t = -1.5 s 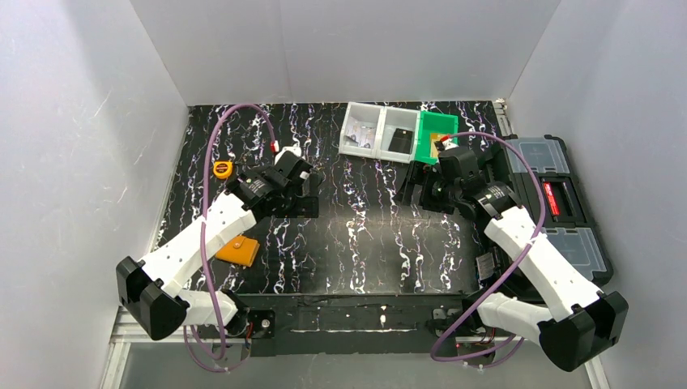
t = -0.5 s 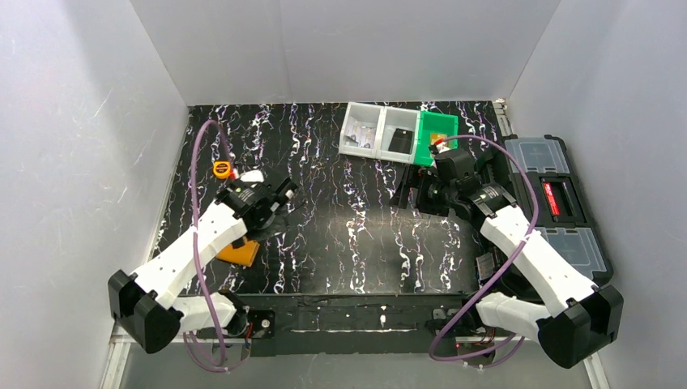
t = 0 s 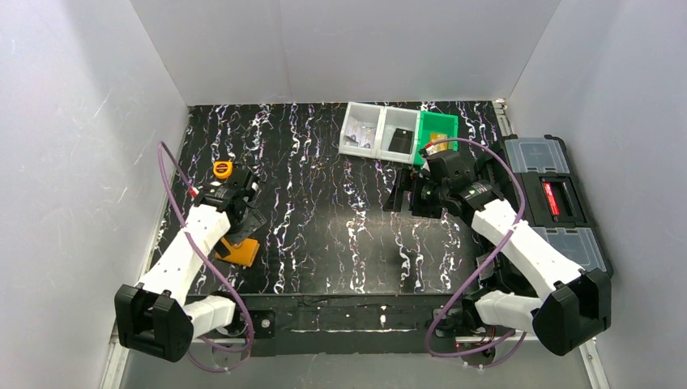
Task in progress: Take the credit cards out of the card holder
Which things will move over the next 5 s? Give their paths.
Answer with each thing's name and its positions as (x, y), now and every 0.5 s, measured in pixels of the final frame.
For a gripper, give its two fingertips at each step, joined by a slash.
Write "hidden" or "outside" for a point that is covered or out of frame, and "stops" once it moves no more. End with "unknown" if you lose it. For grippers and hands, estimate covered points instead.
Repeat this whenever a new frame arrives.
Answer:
orange card holder: (237, 250) (237, 250) (237, 250) (244, 250) (290, 248) (324, 241) (329, 239) stops
robot's left gripper: (227, 251)/(252, 232) (233, 250)/(239, 243) (230, 245)/(235, 238) (239, 243)/(242, 239) (293, 238)/(295, 237) (322, 233)/(334, 226) (291, 230)/(294, 228) (295, 240)/(296, 239) (298, 241)/(298, 241) stops
robot's right gripper: (384, 206)/(411, 212) (381, 209)/(407, 214) (379, 211)/(406, 216) (378, 213)/(404, 217) (377, 211)/(403, 216) (374, 216)/(400, 220) (341, 224)/(362, 221) (328, 234)/(341, 231) (329, 239)/(340, 235) (328, 237)/(342, 232) (328, 235)/(335, 233)

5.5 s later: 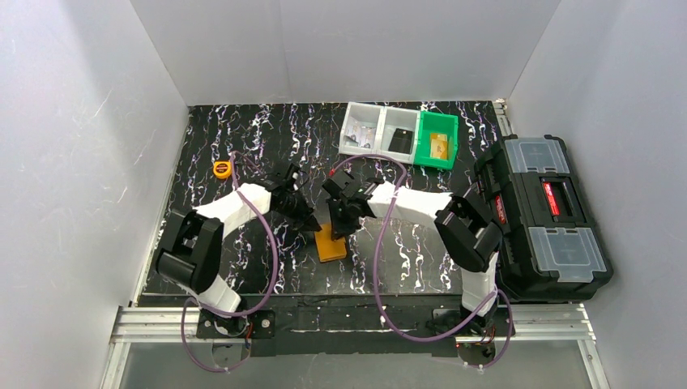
orange card holder: (331, 242) (331, 242) (331, 242) (331, 242) (330, 242) (331, 242) (346, 240) (335, 243) stops
robot's left gripper: (319, 229)/(320, 228) (320, 235)/(321, 235) (312, 224)/(316, 222) (301, 233)/(303, 232) (301, 236)/(302, 235) (303, 235)/(304, 234) (297, 232)/(308, 227) (309, 237)/(317, 234) (322, 247)/(325, 246) (324, 245)/(325, 245) (333, 242)/(333, 242)
robot's right gripper: (332, 238)/(336, 238) (338, 231)/(340, 231) (343, 223)/(343, 223) (326, 233)/(342, 232) (333, 239)/(344, 236) (341, 235)/(341, 235) (342, 221)/(342, 221) (349, 228)/(349, 228) (382, 246)/(382, 246) (380, 243)/(380, 243) (374, 238)/(374, 238)

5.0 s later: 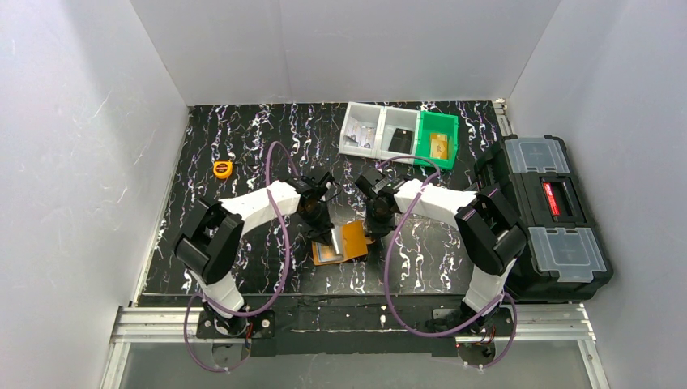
tan credit card: (327, 248) (329, 247) (335, 245) (337, 244) (338, 244) (338, 244) (340, 243) stops
robot's left gripper: (330, 244)/(331, 244) (342, 240)/(343, 239) (350, 235)/(352, 235) (354, 233)/(358, 232) (350, 234)/(354, 233) (330, 234)/(334, 234) (330, 239)/(332, 239) stops
robot's right gripper: (374, 238)/(374, 238) (369, 233)/(378, 233) (368, 222)/(380, 223) (362, 235)/(365, 235) (362, 247)/(364, 248) (357, 246)/(360, 247) (348, 243)/(355, 245) (345, 242)/(351, 245) (349, 241)/(354, 245) (348, 239)/(350, 242) (350, 241)/(350, 241)

